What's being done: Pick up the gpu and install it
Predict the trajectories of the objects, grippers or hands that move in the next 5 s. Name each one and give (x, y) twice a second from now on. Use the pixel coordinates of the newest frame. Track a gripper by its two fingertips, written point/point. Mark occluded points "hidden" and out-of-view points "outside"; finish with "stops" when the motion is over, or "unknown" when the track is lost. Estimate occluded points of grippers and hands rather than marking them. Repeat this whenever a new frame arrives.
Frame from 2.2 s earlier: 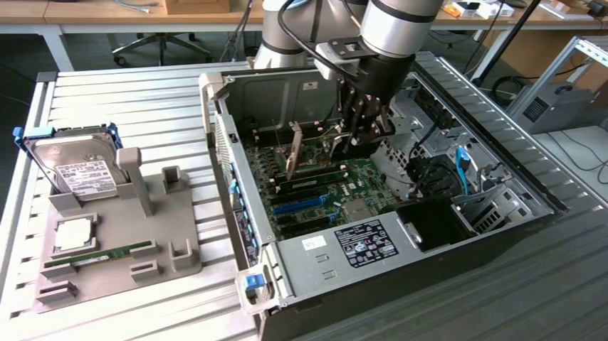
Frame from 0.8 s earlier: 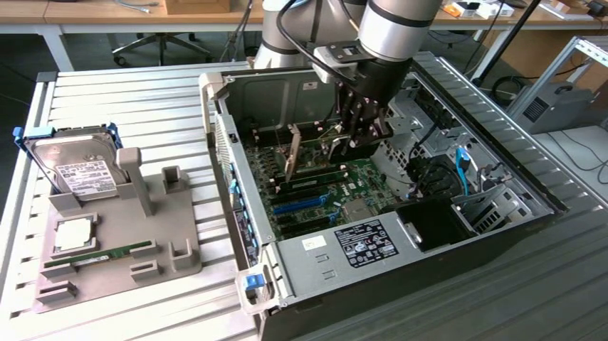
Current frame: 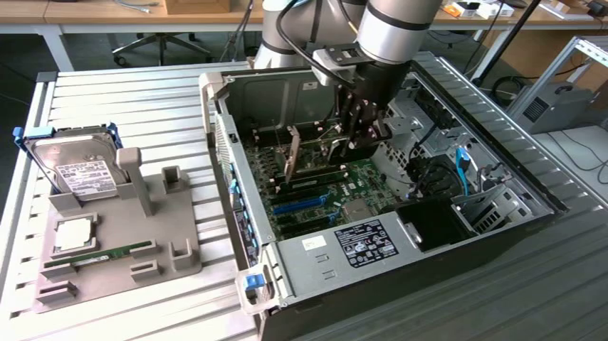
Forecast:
graphics card with metal bracket: (332, 156) (328, 159) (326, 163) (325, 167) (324, 170) (325, 172) (327, 174) (328, 176) (325, 177) (321, 178) (318, 180)
gripper: (343, 142)/(348, 150) (339, 146)/(344, 154) (338, 150)/(342, 158) (337, 152)/(341, 160) (337, 154)/(341, 162) (338, 157)/(342, 165) (339, 159)/(344, 167) (340, 163)/(345, 171) (339, 163)/(343, 172) (335, 164)/(339, 173) (331, 166)/(335, 175)

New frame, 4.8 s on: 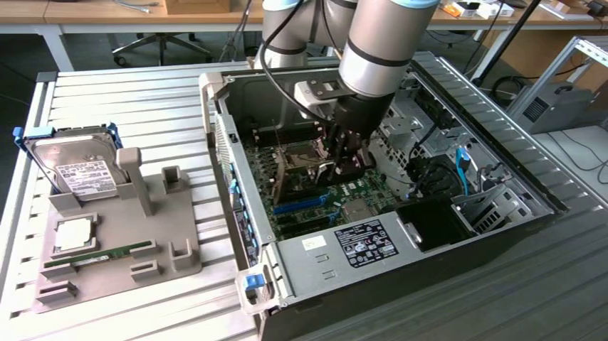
graphics card with metal bracket: (318, 179) (316, 180) (315, 181) (314, 182) (311, 183) (308, 184) stops
gripper: (332, 165)/(337, 174) (329, 167)/(333, 175) (328, 169)/(332, 177) (327, 170)/(331, 178) (325, 171)/(329, 179) (321, 171)/(325, 180) stops

